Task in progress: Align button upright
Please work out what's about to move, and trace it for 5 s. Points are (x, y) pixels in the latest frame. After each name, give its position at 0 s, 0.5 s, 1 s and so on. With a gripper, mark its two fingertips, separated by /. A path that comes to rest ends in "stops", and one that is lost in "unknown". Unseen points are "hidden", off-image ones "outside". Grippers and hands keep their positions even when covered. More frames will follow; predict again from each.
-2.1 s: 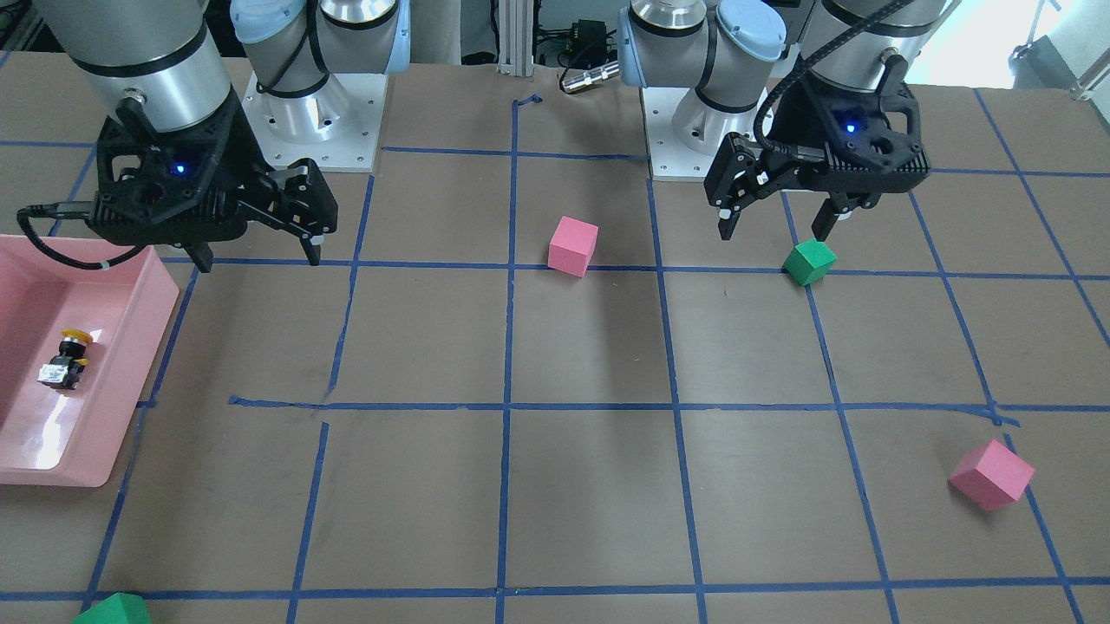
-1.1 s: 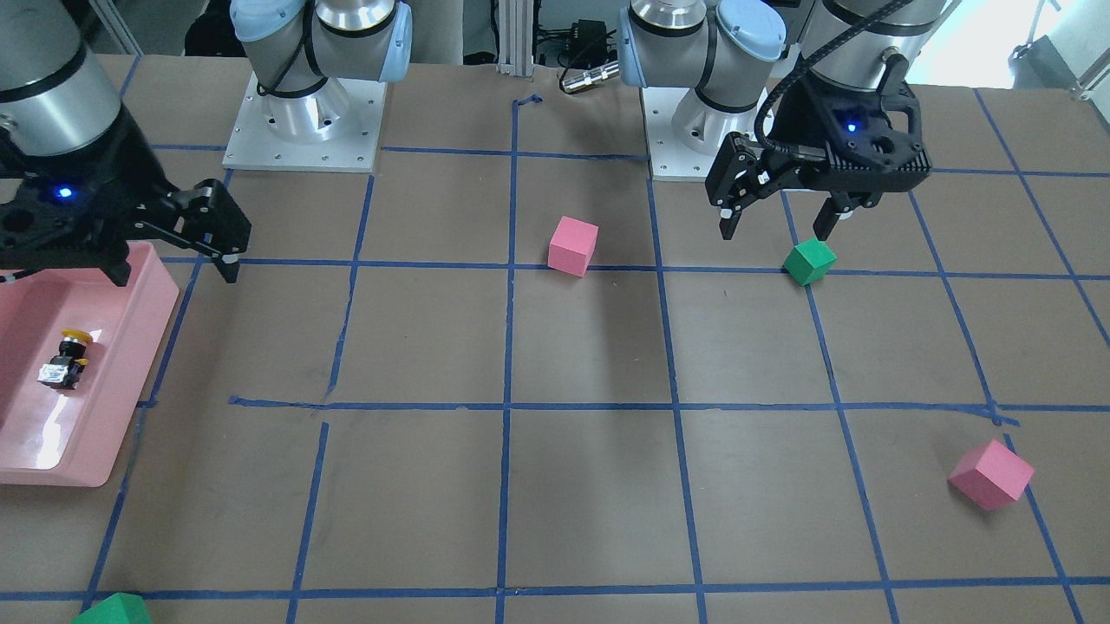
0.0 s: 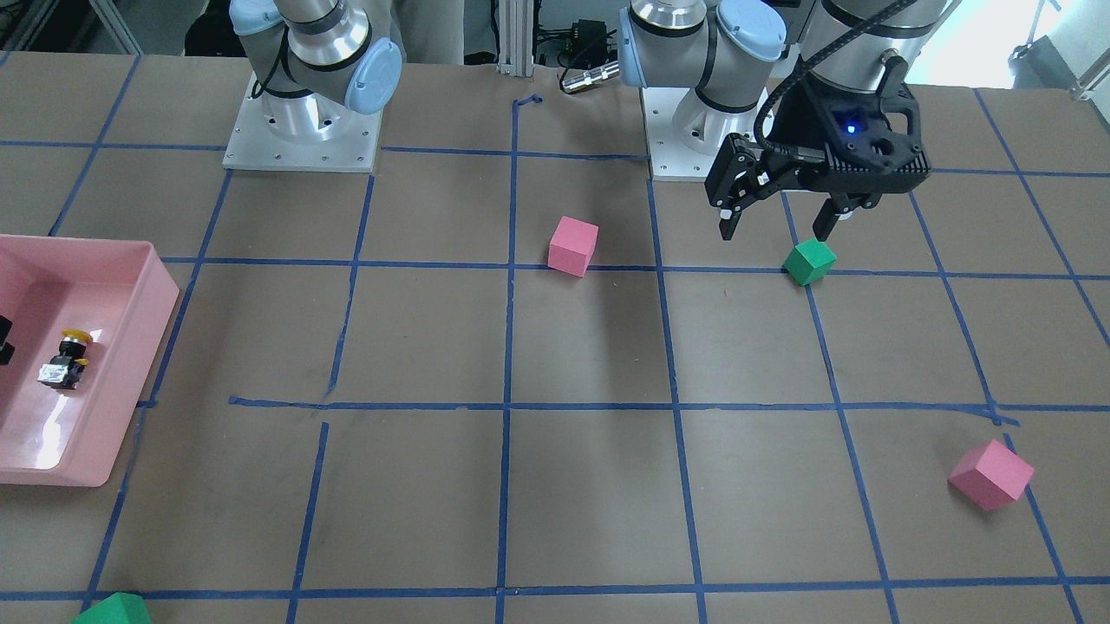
yellow-capped black push button: (66, 361) (66, 361) (66, 361) (66, 361) (66, 361) (66, 361) (66, 361) (66, 361) (62, 359) (48, 353) (34, 347)
robot's right gripper: (10, 360)/outside (52, 367)/outside (67, 372)/outside (67, 376)/outside (71, 379)/(4, 378) (78, 379)/(12, 378) (91, 376)/(26, 375) (96, 374)/(32, 373) (88, 375)/(49, 375) (82, 374)/(55, 374) (64, 373)/(35, 373)

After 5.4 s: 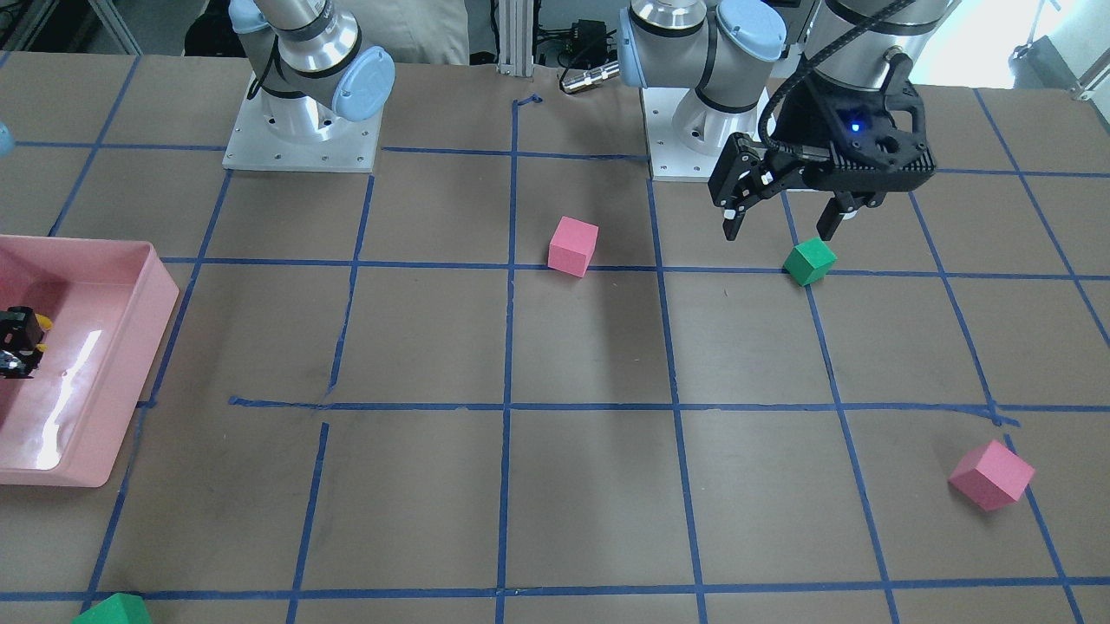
yellow-capped black push button: (24, 343) (124, 359) (223, 374) hidden hidden hidden hidden hidden hidden hidden (522, 411)
robot's left gripper: (818, 234)/(732, 234) (819, 233)/(733, 234) (819, 233)/(733, 234) (819, 237)/(733, 237) (818, 240)/(733, 241) (820, 247)/(734, 248) (822, 280)/(735, 281) (816, 281)/(731, 284) (803, 268)/(723, 277) (769, 264)/(692, 269) (762, 266)/(686, 270)
robot's right gripper: (39, 364)/(6, 365) (8, 358)/outside (163, 374)/(125, 380) (396, 393)/(362, 396) (498, 405)/(467, 406) (529, 419)/(500, 421) (535, 425)/(507, 428) (540, 426)/(512, 429) (541, 424)/(514, 428) (540, 418)/(510, 422) (542, 395)/(474, 406)

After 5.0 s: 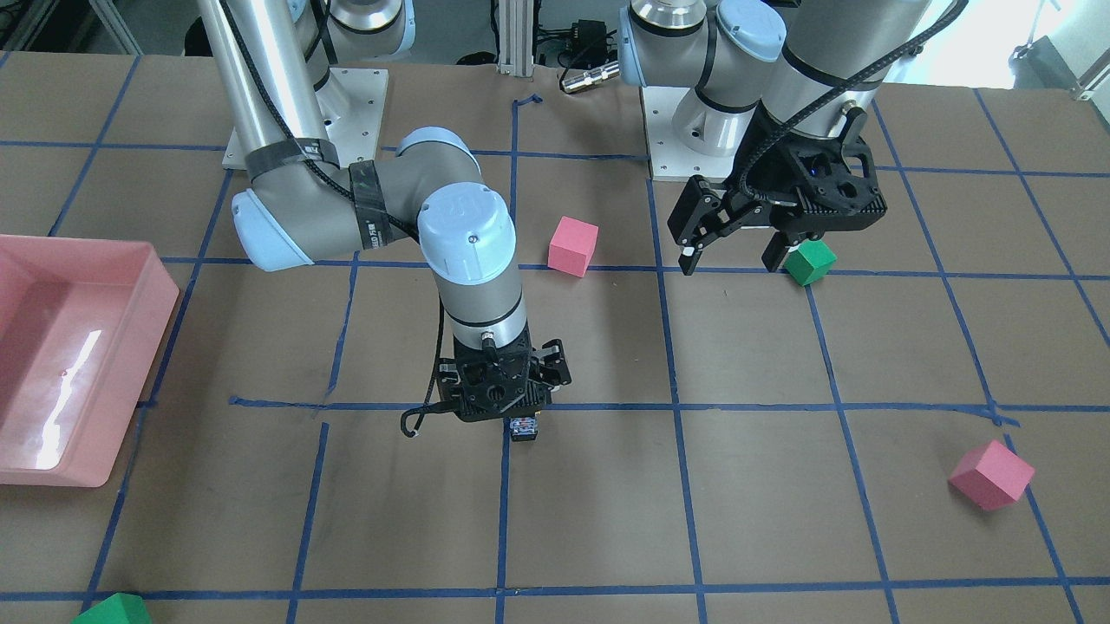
yellow-capped black push button: (522, 411) (522, 411) (522, 411) (522, 411) (522, 411) (522, 411) (522, 411) (520, 413) (518, 416) (532, 415) (562, 409)
robot's left gripper: (763, 265)/(687, 269) (733, 268)/(658, 271) (668, 307)/(598, 308) (614, 333)/(547, 333) (573, 361)/(509, 362) (557, 379)/(496, 380) (552, 392)/(493, 391) (541, 399)/(500, 399) (532, 401)/(504, 400) (540, 414)/(510, 414) (569, 390)/(541, 394)
robot's right gripper: (546, 397)/(478, 407) (441, 353)/(363, 363) (362, 288)/(276, 291) (357, 275)/(272, 279) (361, 275)/(275, 282) (335, 275)/(242, 280) (342, 268)/(248, 275) (340, 260)/(245, 266) (336, 256)/(241, 263) stops

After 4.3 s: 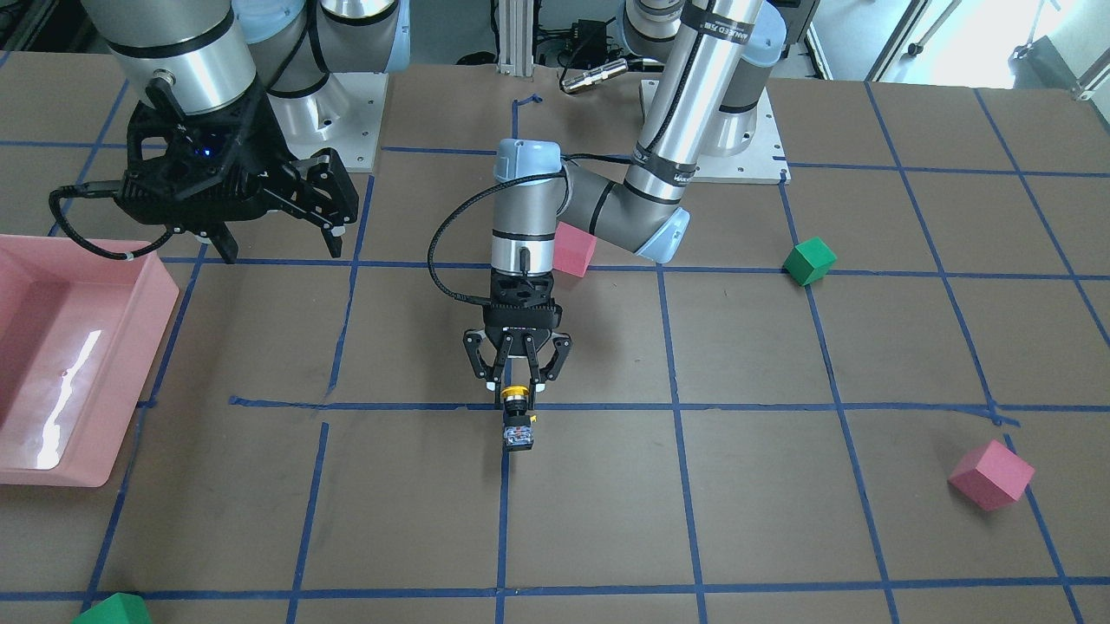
yellow-capped black push button: (517, 418) (551, 411) (550, 405) (529, 399) (515, 397) (508, 398) stops
robot's left gripper: (529, 408)/(501, 407) (564, 410)/(535, 411) (557, 374)/(531, 383) (528, 375)/(511, 395) (503, 378)/(492, 401) (502, 379)/(491, 403) (516, 366)/(492, 417) (577, 368)/(529, 407) (714, 293)/(633, 296) (756, 230)/(666, 217) (795, 210)/(704, 204)
robot's right gripper: (336, 252)/(241, 259) (335, 253)/(240, 259) (334, 254)/(238, 260) (307, 261)/(211, 265) (297, 261)/(201, 264) (301, 260)/(206, 263) (309, 259)/(215, 263) (311, 259)/(217, 263) (311, 257)/(217, 262) (319, 254)/(224, 259) (327, 250)/(232, 255)

